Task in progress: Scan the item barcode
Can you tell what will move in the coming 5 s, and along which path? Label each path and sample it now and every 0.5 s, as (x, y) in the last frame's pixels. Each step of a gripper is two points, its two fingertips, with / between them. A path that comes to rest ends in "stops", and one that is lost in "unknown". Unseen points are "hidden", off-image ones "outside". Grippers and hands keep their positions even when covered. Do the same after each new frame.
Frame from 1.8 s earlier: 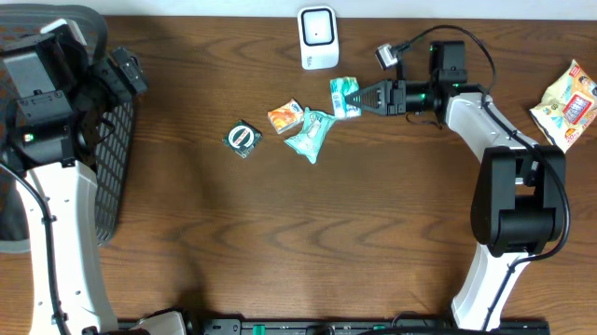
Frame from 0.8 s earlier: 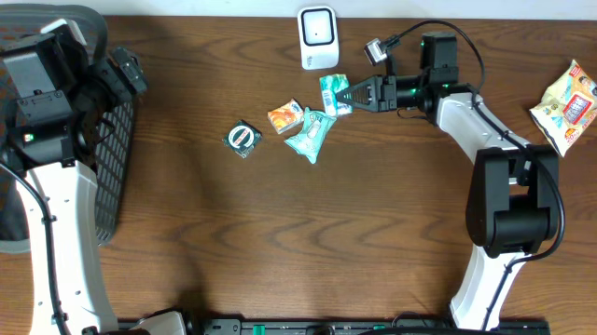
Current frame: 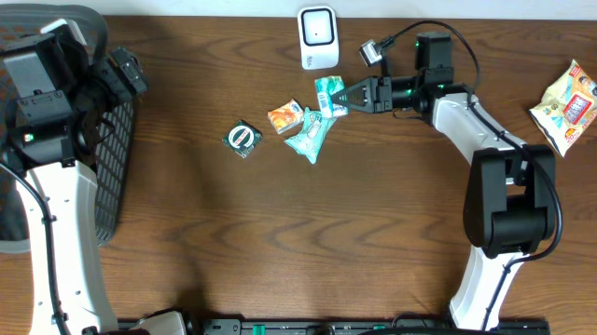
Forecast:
green and white tissue pack: (331, 97) (314, 125) (357, 68) hidden (316, 40) (315, 38) hidden hidden (595, 118) hidden hidden
right gripper: (330, 96)/(334, 100) (313, 126)/(318, 130) (356, 87)/(353, 60) (352, 28)/(347, 7) (326, 41)/(321, 25) (315, 45)/(311, 30) (416, 45)/(411, 28) (535, 76)/(530, 62) (585, 103)/(580, 90) (585, 114)/(581, 103) (526, 97)/(521, 88)

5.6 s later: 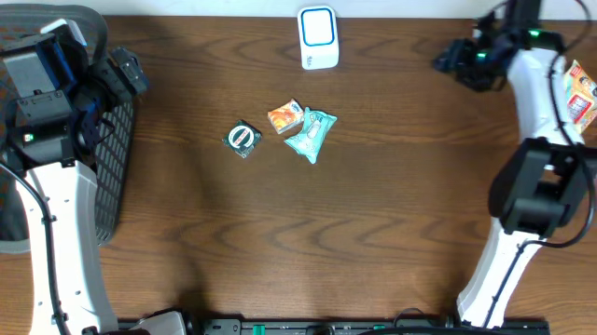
right gripper: (438, 70)/(434, 62) (373, 66)/(368, 56) (343, 82)/(343, 52) (312, 96)/(310, 67) (277, 115)/(271, 86) (267, 127)/(260, 98) (284, 144)/(275, 116) (312, 149)/(304, 121) (322, 156)/(315, 130) (317, 150)/(311, 124) (310, 134)/(305, 106)

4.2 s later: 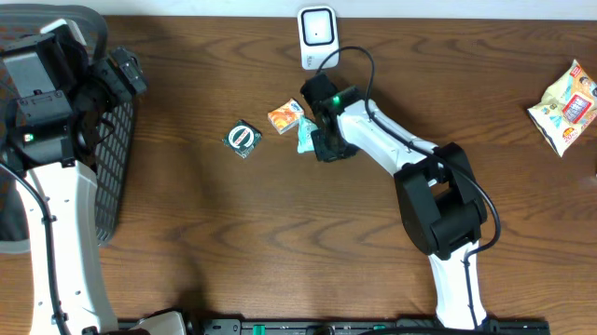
teal wipes pouch: (320, 136) (319, 135) (319, 134) (317, 131) (316, 127) (315, 127) (317, 128) (325, 133) (337, 138) (349, 144) (359, 148)
right gripper: (321, 159)/(314, 134) (314, 143)/(309, 117) (308, 128)/(303, 100) (306, 139)/(309, 112) (304, 151)/(314, 125) (300, 157)/(313, 129) (307, 152)/(315, 127) (324, 146)/(318, 127) (345, 145)/(347, 136) (366, 143)/(375, 145) (381, 142)/(396, 151)

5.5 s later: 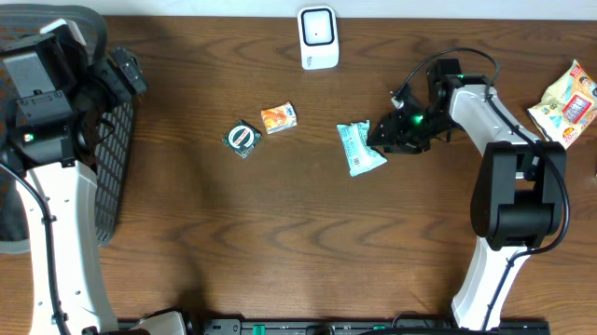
teal wipes pouch: (359, 148) (359, 148) (359, 148) (359, 148) (359, 148) (353, 144) (343, 115) (343, 59) (333, 68) (332, 79) (337, 84)
right gripper: (368, 140)/(384, 150) (361, 136)/(377, 144) (355, 131)/(369, 138) (354, 133)/(367, 139) (354, 140)/(367, 143) (347, 141)/(358, 142) (338, 112)/(346, 116) (339, 58)/(344, 62) (328, 65)/(334, 71) (327, 77)/(333, 81) (332, 81)/(338, 86)

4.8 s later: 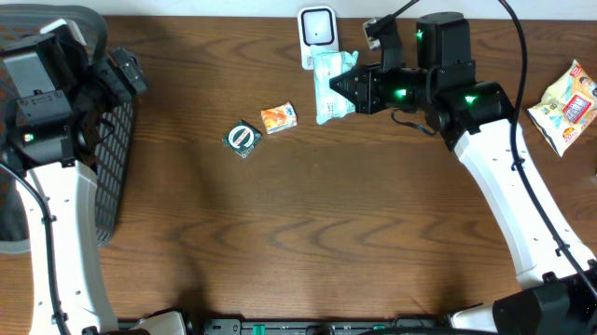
teal wipes pouch: (334, 86) (340, 83) (338, 90) (338, 93) hidden hidden (369, 142) (387, 142) (392, 141) (375, 98) (354, 44)
right gripper: (329, 83)/(335, 87) (334, 81)/(340, 86) (333, 87)/(338, 92) (336, 94)/(342, 97) (358, 120)/(365, 114) (380, 145)/(388, 131) (350, 159)/(362, 141) (375, 131)/(377, 106) (385, 139)/(384, 118) (371, 109)/(369, 88) (354, 66)/(351, 45)

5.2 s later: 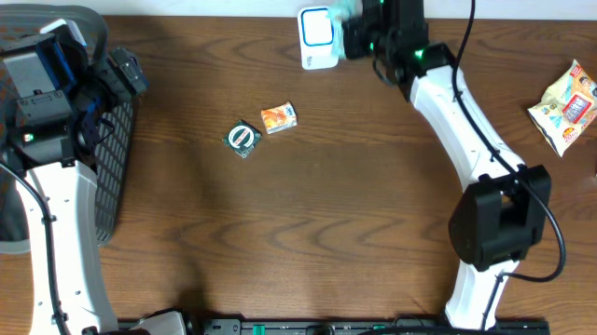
teal wipes pouch: (345, 22) (332, 20) (318, 17) (384, 30) (518, 74) (588, 128) (580, 157) hidden hidden hidden (590, 178)
right gripper: (347, 48)/(343, 28) (334, 48)/(331, 28) (322, 47)/(318, 28) (387, 48)/(383, 28) (516, 73)/(511, 55) (588, 109)/(583, 95) (592, 127)/(585, 108) (539, 112)/(528, 94) (474, 87)/(459, 73) (368, 95)/(359, 73) (283, 100)/(279, 73)

